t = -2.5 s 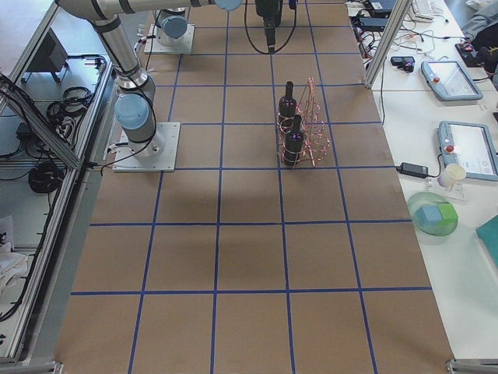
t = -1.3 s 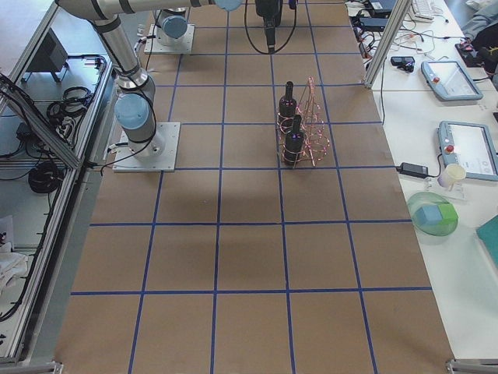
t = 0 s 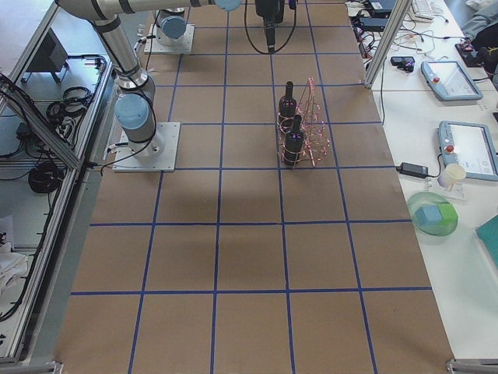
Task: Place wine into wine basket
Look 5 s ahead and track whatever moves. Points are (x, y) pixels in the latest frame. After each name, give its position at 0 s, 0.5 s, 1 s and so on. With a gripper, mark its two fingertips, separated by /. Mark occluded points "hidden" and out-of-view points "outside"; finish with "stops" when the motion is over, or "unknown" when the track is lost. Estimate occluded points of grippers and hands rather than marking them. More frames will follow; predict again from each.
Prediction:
dark wine bottle: (279, 6) (281, 10) (280, 16) (271, 28) (262, 39) (253, 49) (247, 54) (242, 58) (241, 59) stops
robot's left gripper: outside outside outside (269, 12)/(269, 15) (259, 21)/(259, 25) (250, 29)/(250, 33) (243, 35)/(243, 39) (239, 38)/(239, 43) stops

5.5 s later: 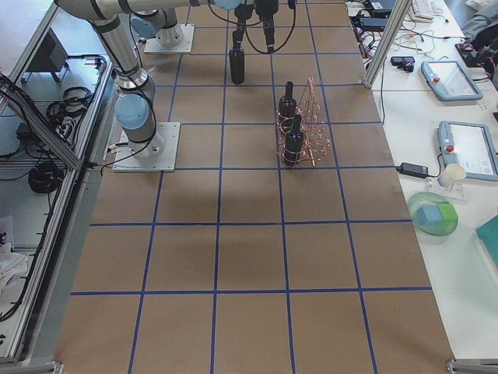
dark wine bottle: (237, 62) (237, 62) (237, 62) (237, 62) (237, 62) (237, 62) (237, 62) (239, 60) (242, 59) (245, 57) (255, 70)
robot's left gripper: (237, 39)/(237, 46) (244, 25)/(243, 36) outside/(263, 7) outside outside outside outside outside outside outside outside
robot's right gripper: (270, 38)/(271, 52) (270, 38)/(271, 52) (269, 38)/(271, 53) (266, 33)/(265, 47) (259, 26)/(255, 38) (249, 29)/(247, 41) (240, 34)/(239, 46) (238, 35)/(237, 46) (238, 40)/(238, 44) (246, 35)/(245, 40) (251, 48)/(251, 53)

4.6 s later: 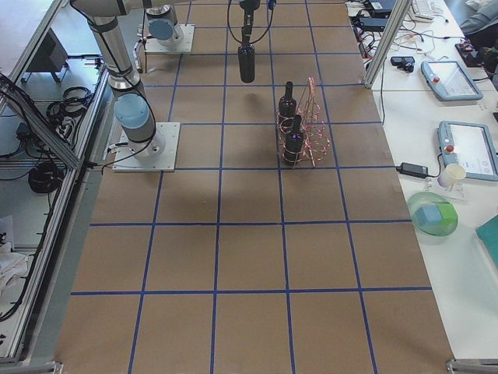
dark wine bottle: (247, 58) (258, 74) (269, 89) (280, 97) (292, 104) (297, 110) (295, 115) (293, 121) (292, 123) (290, 126) (289, 127)
robot's right gripper: (248, 36)/(247, 41) (253, 54)/(254, 59) (272, 64)/(272, 70) (289, 71)/(289, 77) (303, 79)/(303, 85) (300, 81)/(300, 87) (299, 83)/(300, 89) (299, 94)/(300, 100) (300, 99)/(301, 105) (299, 86)/(301, 99) (288, 59)/(290, 75)

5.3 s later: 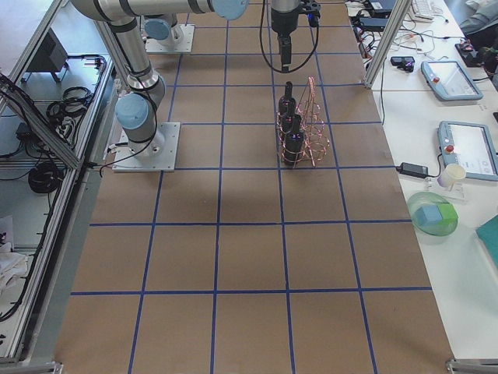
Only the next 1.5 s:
robot's right gripper: (283, 55)/(285, 71) (279, 44)/(283, 60) (271, 40)/(276, 55) (270, 41)/(270, 56)

